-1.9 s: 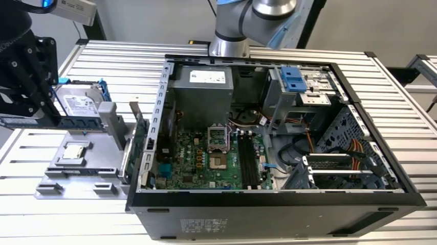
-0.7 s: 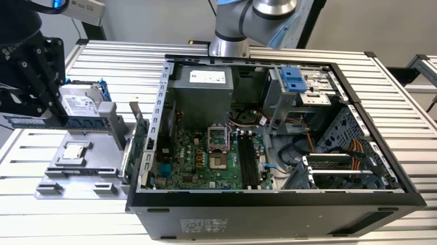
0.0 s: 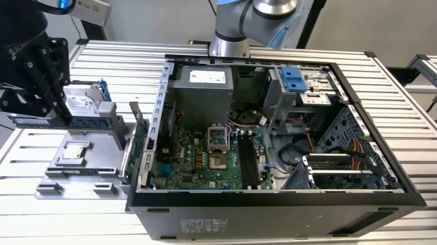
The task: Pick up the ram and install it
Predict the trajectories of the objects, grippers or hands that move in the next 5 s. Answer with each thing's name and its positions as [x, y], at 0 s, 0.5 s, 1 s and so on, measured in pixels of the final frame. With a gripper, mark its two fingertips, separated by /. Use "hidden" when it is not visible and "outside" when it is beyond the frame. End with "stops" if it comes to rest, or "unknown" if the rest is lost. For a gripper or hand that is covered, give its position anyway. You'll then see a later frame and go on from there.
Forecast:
blue RAM stick: [61, 123] [64, 123] [68, 123] [71, 123] [75, 124] [78, 124] [83, 124] [89, 124] [95, 124] [101, 124] [108, 124]
gripper: [65, 122]/[65, 122] [68, 122]/[68, 122] [72, 122]/[72, 122] [75, 122]/[75, 122] [78, 122]/[78, 122] [83, 122]/[83, 122] [87, 122]/[87, 122] [93, 122]/[93, 122] [99, 122]/[99, 122] [105, 123]/[105, 123] [117, 123]/[117, 123]

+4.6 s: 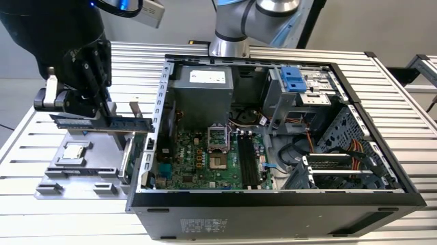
blue RAM stick: [102, 124] [110, 124] [117, 124] [124, 124] [130, 124] [136, 124] [143, 124] [148, 124] [155, 124] [162, 123] [168, 123]
gripper: [106, 123]/[106, 123] [119, 123]/[119, 123] [124, 123]/[124, 123] [130, 123]/[130, 123] [135, 123]/[135, 123] [141, 123]/[141, 123] [147, 123]/[147, 123] [153, 123]/[153, 123] [160, 123]/[160, 123] [165, 123]/[165, 123] [171, 123]/[171, 123]

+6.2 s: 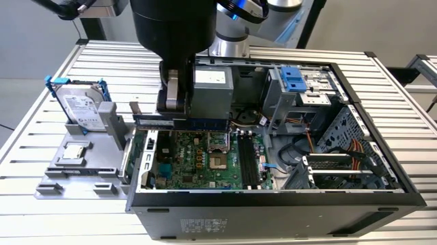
blue RAM stick: [182, 123] [186, 123] [191, 123] [197, 123] [203, 123] [209, 123] [216, 123] [224, 123] [232, 123] [241, 122] [249, 122]
gripper: [184, 123]/[184, 123] [189, 123]/[189, 123] [194, 123]/[194, 123] [200, 124]/[200, 124] [206, 124]/[206, 124] [212, 124]/[212, 124] [218, 124]/[218, 124] [225, 124]/[225, 124] [233, 124]/[233, 124] [242, 123]/[242, 123] [250, 123]/[250, 123]

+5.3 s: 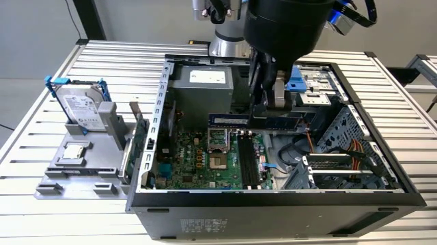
blue RAM stick: [254, 122] [263, 122] [272, 121] [282, 121] [292, 121] [296, 121] [298, 120] [297, 117] [297, 115] stops
gripper: [255, 122]/[255, 122] [263, 121]/[263, 121] [273, 121]/[273, 121] [282, 121]/[282, 121] [291, 121]/[291, 121] [297, 121]/[297, 121] [297, 119]/[297, 119] [296, 114]/[296, 114] stops

